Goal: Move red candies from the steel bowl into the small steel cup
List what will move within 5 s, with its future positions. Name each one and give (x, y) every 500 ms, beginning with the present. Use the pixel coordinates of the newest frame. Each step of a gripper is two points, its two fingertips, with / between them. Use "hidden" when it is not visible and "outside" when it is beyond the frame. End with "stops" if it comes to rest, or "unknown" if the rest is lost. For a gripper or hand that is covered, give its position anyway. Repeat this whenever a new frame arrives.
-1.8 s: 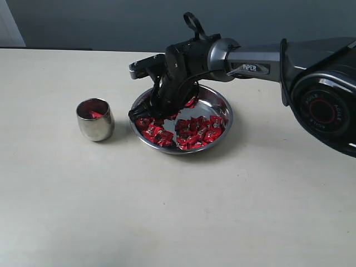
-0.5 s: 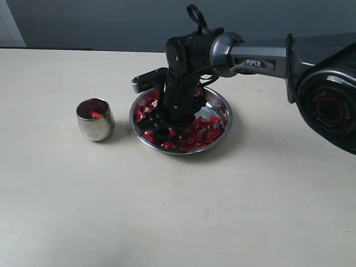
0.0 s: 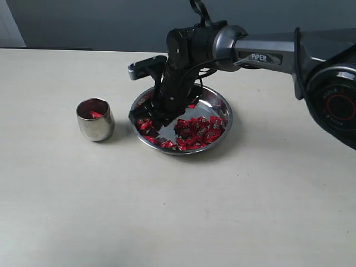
red wrapped candy: (147, 125) hidden hidden hidden (87, 113) stops
red wrapped candy: hidden (160, 116) (160, 116) (160, 116) (160, 116) (160, 118) (160, 117) (160, 116) (160, 117) (160, 118) (152, 112)
robot's right gripper: (153, 130)/(161, 127) (124, 105)/(132, 103) (87, 101)/(96, 98) (85, 104)/(104, 98) (149, 104)/(166, 98) (159, 111)/(174, 105) (166, 113)/(169, 111) (168, 112)/(168, 112) (158, 111)/(173, 104) (151, 117)/(167, 112) (157, 119)/(163, 117)

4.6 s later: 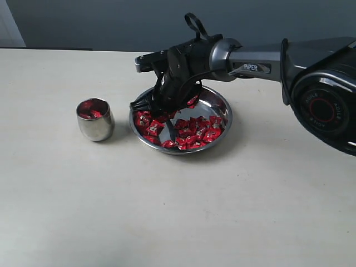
red wrapped candy: (160, 118) (149, 110) (139, 102) (124, 98) (93, 109) (95, 113) stops
robot's right gripper: (151, 117)/(167, 112) (160, 118)/(161, 118) (157, 106)/(157, 106) (112, 99)/(112, 99) (84, 101)/(94, 98) (109, 106)/(126, 99) (155, 107)/(174, 100) (155, 117)/(172, 111) (162, 119)/(168, 117) (153, 94)/(160, 92) (91, 93)/(99, 91)

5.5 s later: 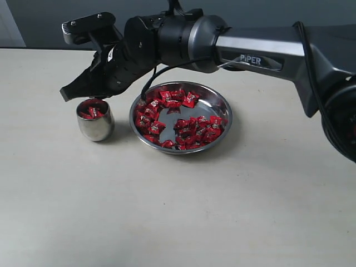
red wrapped candy: (174, 104) (174, 104) (174, 104) (174, 104) hidden hidden hidden (146, 84) hidden hidden hidden
robot's right gripper: (85, 94)/(96, 90) (84, 98)/(100, 91) (149, 93)/(163, 89) (158, 112)/(175, 104) (157, 103)/(173, 95) (161, 105)/(177, 98) (168, 110)/(172, 108) (164, 97)/(164, 97) (90, 94)/(90, 94) (84, 110)/(94, 105) (100, 100)/(110, 96)

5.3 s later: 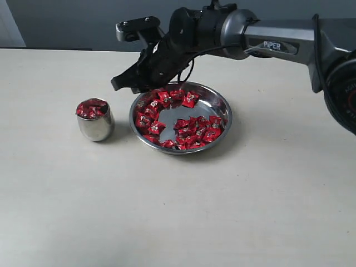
red wrapped candy: (194, 124) (194, 124) (193, 124) (191, 123) (191, 124) (190, 124) (183, 123) (179, 125) (182, 125) (184, 126) (170, 114)
red wrapped candy: (182, 125) (182, 125) (182, 125) (182, 125) hidden hidden hidden (172, 119) stops
red wrapped candy: (185, 133) (185, 133) (185, 133) (185, 133) (185, 133) (185, 134) (180, 134) (176, 133) stops
robot's right gripper: (131, 91)/(141, 88) (164, 99)/(174, 97) (171, 116)/(188, 108) (171, 128)/(190, 121) (171, 131)/(190, 125) (171, 131)/(191, 124) (168, 123)/(178, 121) (171, 118)/(172, 118) (171, 122)/(181, 118) (176, 125)/(183, 122) (176, 111)/(176, 111)

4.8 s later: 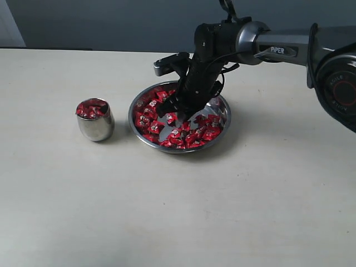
red wrapped candy: (185, 126) (148, 97) (107, 102) (98, 104) stops
red wrapped candy: (171, 118) (172, 117) (172, 116) (172, 116) (172, 116) (172, 116) (172, 118) hidden hidden hidden (90, 104)
robot's right gripper: (179, 122)/(179, 122) (152, 88)/(152, 88) (93, 90)/(93, 90) (91, 92)/(98, 91) (112, 95)/(122, 93) (161, 105)/(169, 101) (159, 119)/(179, 109) (162, 124)/(177, 117) (141, 96)/(145, 95) (91, 97)/(93, 96) (86, 102)/(98, 97)

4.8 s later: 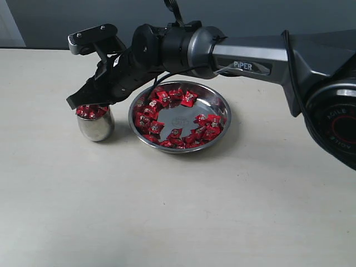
red wrapped candy: (175, 133) (175, 133) (175, 133) (175, 133) (176, 133) (175, 134) hidden hidden hidden (101, 110) (101, 110)
robot's right gripper: (86, 102)/(98, 97) (101, 93)/(112, 89) (165, 107)/(175, 102) (171, 127)/(187, 119) (165, 134)/(182, 127) (165, 135)/(174, 132) (151, 107)/(159, 106) (90, 92)/(99, 90) (85, 96)/(94, 93) (83, 101)/(96, 98) (89, 87)/(103, 83)

